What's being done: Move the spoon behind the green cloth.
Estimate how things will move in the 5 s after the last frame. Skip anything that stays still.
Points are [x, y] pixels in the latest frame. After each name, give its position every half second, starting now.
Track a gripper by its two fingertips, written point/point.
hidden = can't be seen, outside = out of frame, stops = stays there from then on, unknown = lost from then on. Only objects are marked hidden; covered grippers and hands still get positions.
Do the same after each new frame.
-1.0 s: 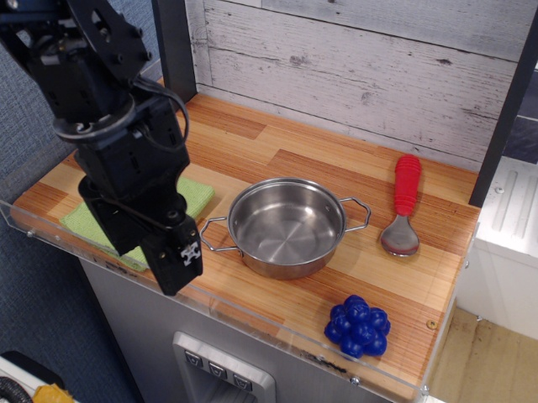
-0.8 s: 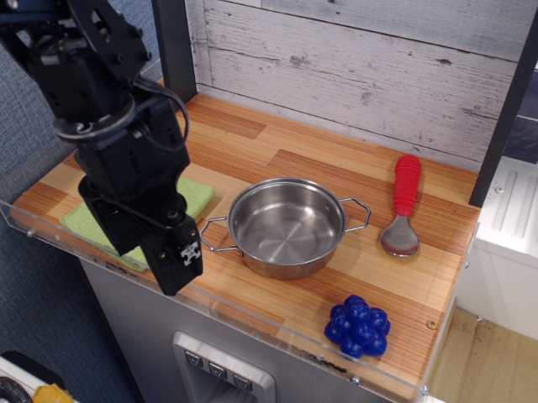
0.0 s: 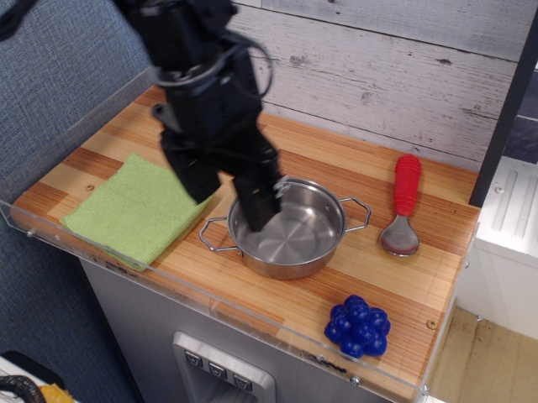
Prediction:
red-handled spoon: [403, 207] [403, 207] [403, 207] [403, 207] [403, 207] [405, 208] [406, 215] [427, 199] [364, 160] [283, 141] [246, 134]
black robot gripper: [200, 201]/[256, 230] [274, 178]/[335, 197] [344, 172]/[406, 185] [368, 188]/[429, 202] [383, 202]/[430, 213] [392, 205]/[422, 211] [392, 212]/[421, 217] [406, 196]/[441, 196] [340, 160]/[373, 154] [261, 147]/[289, 138] [225, 139]/[250, 130]

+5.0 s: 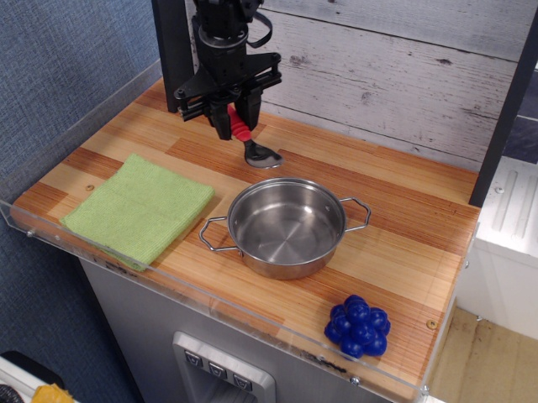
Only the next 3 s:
red-handled spoon: [246, 134] [234, 145] [229, 156] [225, 157] stops
black robot gripper: [225, 139]/[250, 130] [213, 151]/[237, 142] [208, 161]/[232, 153] [197, 167]/[236, 152] [187, 163]/[237, 146] [163, 151]/[219, 148] [119, 159]/[176, 169]

